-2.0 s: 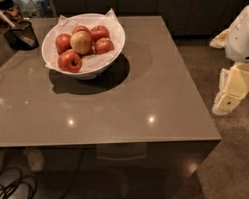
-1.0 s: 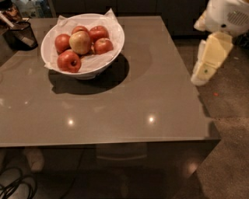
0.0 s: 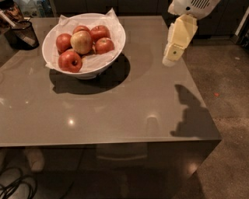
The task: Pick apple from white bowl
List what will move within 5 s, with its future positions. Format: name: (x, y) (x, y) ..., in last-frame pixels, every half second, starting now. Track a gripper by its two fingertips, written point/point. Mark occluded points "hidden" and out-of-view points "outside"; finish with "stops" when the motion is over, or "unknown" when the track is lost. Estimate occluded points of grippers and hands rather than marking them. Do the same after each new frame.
white gripper with yellow fingers: (168, 64)/(170, 11) (150, 58)/(153, 7) (139, 52)/(142, 4) (124, 51)/(129, 5) (115, 51)/(120, 7) (110, 51)/(115, 9) (108, 49)/(113, 9) (106, 48)/(111, 9) (104, 48)/(109, 10) (103, 48)/(108, 11) (103, 48)/(108, 12)

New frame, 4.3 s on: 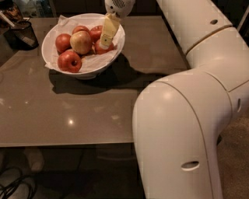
white gripper with yellow fingers: (103, 47)/(109, 11) (103, 48)/(108, 12) (102, 49)/(107, 13) (101, 49)/(107, 15) (101, 50)/(106, 17) (100, 51)/(106, 20) (101, 53)/(106, 23) (101, 54)/(106, 26) (101, 55)/(106, 29) (101, 55)/(105, 31) (100, 56)/(105, 34)

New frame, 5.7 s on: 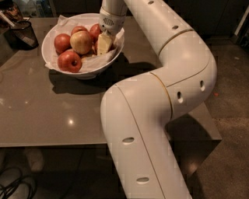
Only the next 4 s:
red apple: (104, 47) (104, 46) (103, 45) (102, 41) (100, 41) (100, 41) (98, 40) (97, 38) (96, 36)
white gripper with yellow fingers: (102, 57)/(106, 39) (102, 56)/(106, 39) (100, 56)/(105, 38) (99, 52)/(103, 35) (97, 52)/(102, 34) (98, 53)/(102, 34) (97, 53)/(101, 33) (97, 52)/(101, 31) (97, 52)/(100, 30)

